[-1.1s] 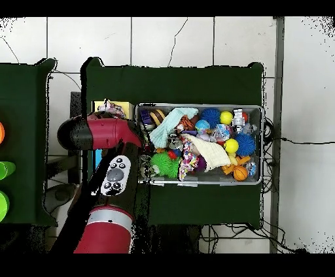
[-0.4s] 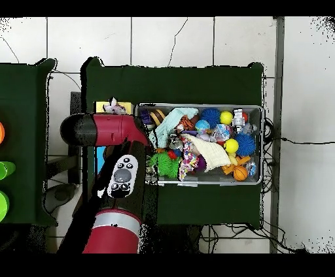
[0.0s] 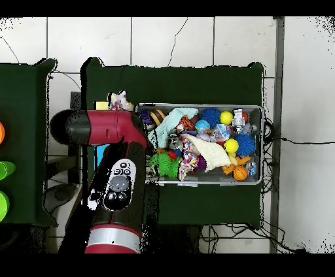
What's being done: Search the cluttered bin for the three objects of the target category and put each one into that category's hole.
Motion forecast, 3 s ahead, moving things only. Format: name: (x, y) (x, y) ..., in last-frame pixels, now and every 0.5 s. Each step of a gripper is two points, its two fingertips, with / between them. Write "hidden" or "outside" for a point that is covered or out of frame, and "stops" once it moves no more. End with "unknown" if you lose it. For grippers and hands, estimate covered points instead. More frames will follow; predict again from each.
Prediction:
gripper: (108, 119)/(108, 119) (103, 112)/(114, 113) (102, 111)/(114, 112) (106, 110)/(106, 110) (111, 113)/(111, 113) (118, 118)/(118, 118) (117, 117)/(117, 117)

